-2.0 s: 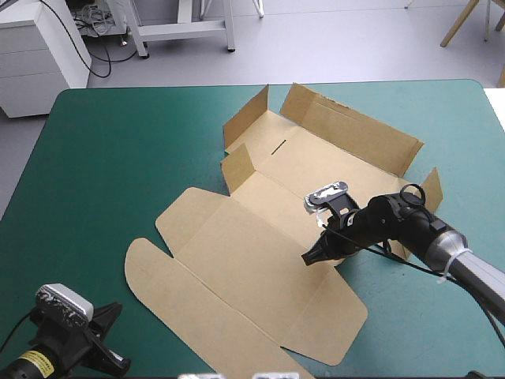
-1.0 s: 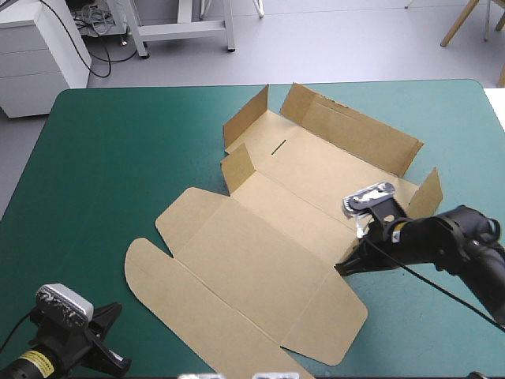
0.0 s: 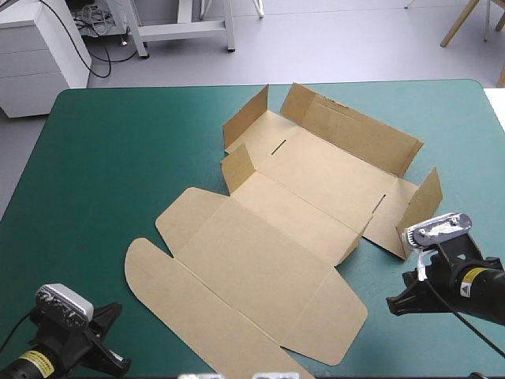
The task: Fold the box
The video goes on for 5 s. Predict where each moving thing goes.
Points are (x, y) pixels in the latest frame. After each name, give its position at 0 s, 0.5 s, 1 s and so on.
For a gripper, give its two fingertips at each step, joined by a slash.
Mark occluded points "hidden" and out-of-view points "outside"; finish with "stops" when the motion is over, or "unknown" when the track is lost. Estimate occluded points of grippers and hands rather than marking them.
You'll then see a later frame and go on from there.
brown cardboard box: (285, 233) (285, 233) (282, 231) (280, 230) (277, 230) (276, 231) (281, 228) (282, 237) (261, 254) (255, 269) (259, 275)
right gripper: (406, 275)/(437, 262) (384, 266)/(410, 263) (367, 256)/(388, 254) (351, 246)/(366, 245) (341, 239)/(351, 239) (344, 233)/(349, 233) (346, 210)/(351, 210) (316, 185)/(320, 182) (276, 183)/(279, 178) (261, 193)/(261, 188) (260, 200)/(260, 190)

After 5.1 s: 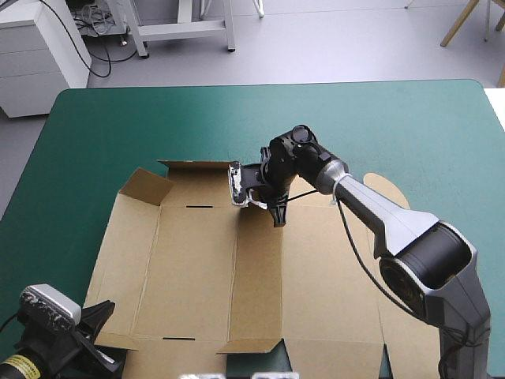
left gripper: (110, 301)/(114, 304) (109, 301)/(114, 304) (109, 302)/(114, 305) (109, 303)/(114, 306) (115, 310)/(119, 314) (127, 291)/(130, 296) (141, 243)/(144, 247) (104, 211)/(106, 217) (48, 197)/(49, 205) (53, 207)/(56, 222) (83, 240)/(90, 251)
right gripper: (260, 201)/(260, 189) (300, 184)/(301, 159) (385, 142)/(409, 124) (469, 203)/(501, 196) (444, 296)/(475, 293) (441, 309)/(470, 307) (441, 305)/(470, 304) (440, 304)/(469, 302) (440, 302)/(469, 301) (438, 299)/(467, 297) (436, 304)/(466, 302)

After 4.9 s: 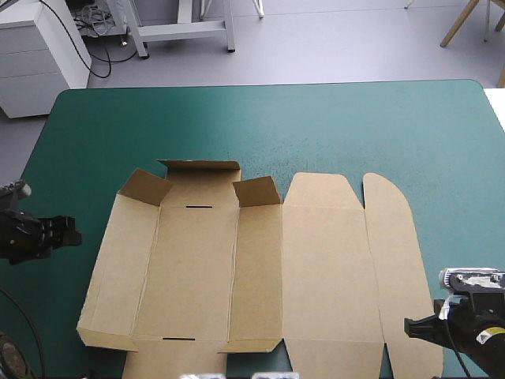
brown cardboard box: (259, 275) (259, 275) (259, 275) (259, 275) (259, 275) (261, 275) (263, 275) (251, 258) (268, 244) (294, 255) (293, 266)
left gripper: (74, 226)/(80, 239) (97, 269)/(105, 276) (96, 277)/(103, 283) (102, 280)/(111, 285) (115, 287)/(126, 290) (120, 296)/(131, 298) (125, 298)/(131, 298) (117, 253)/(122, 255) (149, 189)/(153, 192) (203, 167)/(206, 171) (237, 159)/(238, 166)

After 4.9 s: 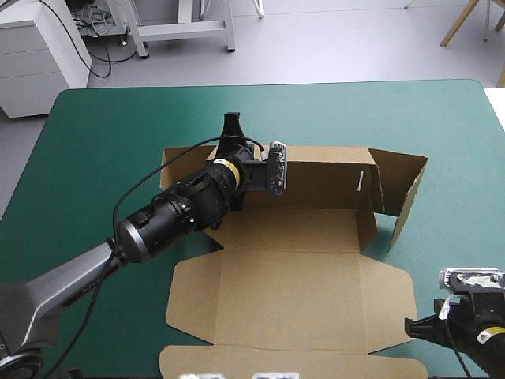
left gripper: (236, 158)/(238, 164) (242, 167)/(242, 173) (242, 168)/(242, 174) (242, 169)/(242, 175) (241, 169)/(241, 175) (241, 169)/(241, 175) (241, 169)/(241, 175) (241, 169)/(241, 175) (241, 169)/(241, 175) (240, 168)/(240, 175) (243, 165)/(243, 173)
right gripper: (436, 304)/(466, 302) (436, 302)/(466, 301) (434, 256)/(459, 255) (432, 209)/(452, 207) (428, 168)/(441, 157) (409, 156)/(420, 136) (393, 173)/(405, 161) (381, 197)/(393, 190) (362, 218)/(376, 212) (348, 216)/(369, 212) (352, 207)/(368, 207)

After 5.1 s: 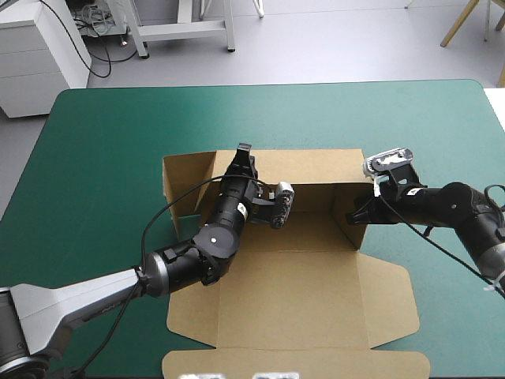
brown cardboard box: (289, 267) (289, 267) (291, 265) (293, 261) (293, 262) (292, 264) (292, 266) (292, 266) (292, 265) (296, 253) (300, 239)
left gripper: (245, 164)/(245, 172) (252, 158)/(249, 179) (244, 167)/(253, 190) (204, 201)/(251, 202) (169, 195)/(209, 194) (135, 178)/(155, 180) (106, 164)/(109, 168) (115, 168)/(117, 173) (125, 173)/(126, 178) (136, 168)/(137, 174) (147, 163)/(148, 168)
right gripper: (354, 205)/(368, 205) (357, 204)/(368, 204) (361, 200)/(370, 200) (367, 193)/(376, 193) (362, 183)/(375, 184) (353, 173)/(371, 173) (346, 165)/(368, 165) (345, 177)/(365, 176) (345, 189)/(362, 187) (355, 177)/(369, 175) (366, 162)/(377, 161)

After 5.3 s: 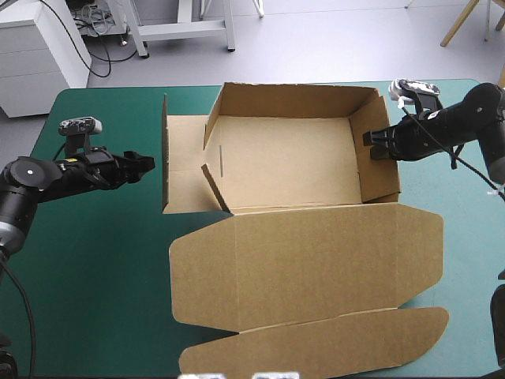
brown cardboard box: (302, 232) (290, 245) (273, 256) (248, 260) (244, 262) (242, 265) (244, 270) (246, 275) stops
left gripper: (153, 160)/(154, 166) (173, 170)/(173, 175) (185, 182)/(185, 187) (178, 198)/(178, 204) (178, 204)/(173, 208) (173, 206)/(166, 207) (180, 209)/(173, 209) (189, 212)/(182, 212) stops
right gripper: (372, 154)/(381, 153) (349, 166)/(358, 165) (324, 175)/(333, 174) (296, 179)/(305, 177) (294, 184)/(302, 182) (296, 188)/(305, 187) (307, 201)/(315, 200) (318, 213)/(326, 213) stops

